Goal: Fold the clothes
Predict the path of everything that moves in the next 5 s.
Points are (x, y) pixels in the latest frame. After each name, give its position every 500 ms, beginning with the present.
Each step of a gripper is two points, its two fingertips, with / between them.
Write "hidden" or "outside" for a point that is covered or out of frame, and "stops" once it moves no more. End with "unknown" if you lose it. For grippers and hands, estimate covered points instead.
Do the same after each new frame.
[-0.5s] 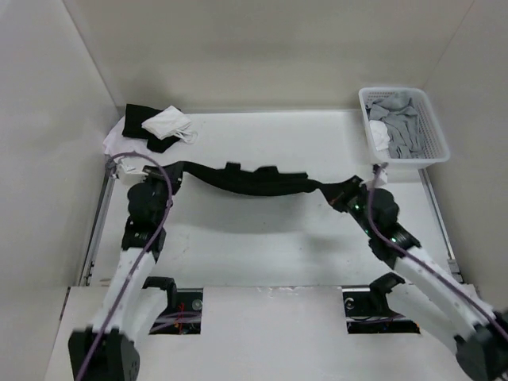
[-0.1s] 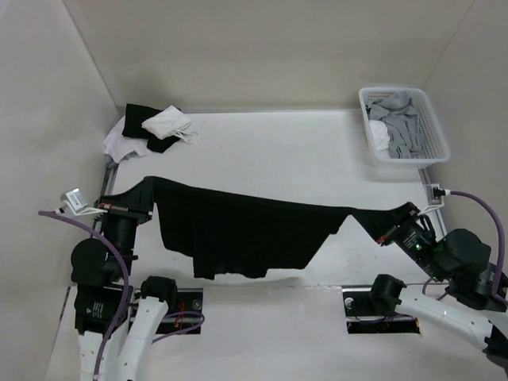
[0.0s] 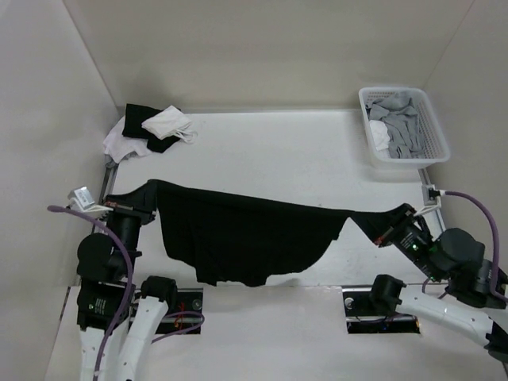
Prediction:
black garment: (246, 233) (250, 209) (254, 184) (254, 191) (253, 199) (253, 204) (250, 206) (249, 214) (247, 216) (245, 216) (259, 221)
robot's left gripper: (152, 180)/(154, 179) (187, 185)/(189, 183) (191, 152)/(193, 151) (184, 177)/(186, 175) (184, 208)/(186, 206) (198, 193)/(201, 189) (241, 213)/(245, 210) (221, 218)/(225, 215) (243, 220)/(248, 218) (239, 220)/(244, 217) (259, 242)/(264, 241)
robot's right gripper: (351, 210)/(351, 210) (326, 185)/(326, 185) (324, 157)/(324, 157) (315, 193)/(315, 193) (321, 218)/(321, 218) (321, 209)/(322, 209) (305, 208)/(305, 208) (295, 226)/(302, 230) (303, 231)/(312, 237) (297, 227)/(297, 228) (326, 215)/(326, 215)

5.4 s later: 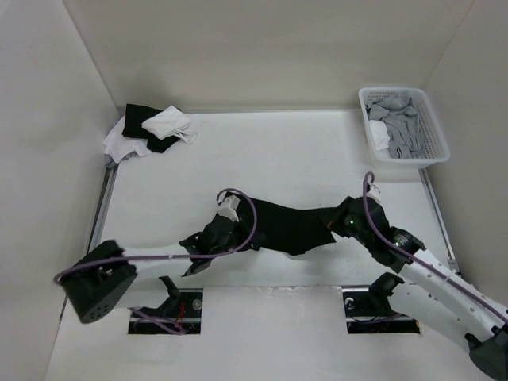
black garment: (278, 226) (256, 221) (245, 217) (240, 216) (238, 215) stops
robot's left gripper: (260, 236)/(265, 235) (220, 208)/(225, 206) (210, 211)/(214, 209) (231, 211)/(235, 210) (241, 209)/(244, 209) (211, 214)/(213, 213) (203, 208)/(206, 206) (206, 220)/(209, 218) (199, 220)/(206, 215) (183, 200)/(198, 190) (163, 208)/(178, 193)
robot's right gripper: (321, 215)/(321, 215) (263, 197)/(263, 197) (218, 201)/(227, 202) (248, 193)/(248, 193) (258, 208)/(258, 208) (261, 208)/(261, 208) (261, 208)/(261, 208) (258, 198)/(258, 198) (261, 202)/(261, 202) (274, 171)/(289, 174) (306, 183)/(325, 190)

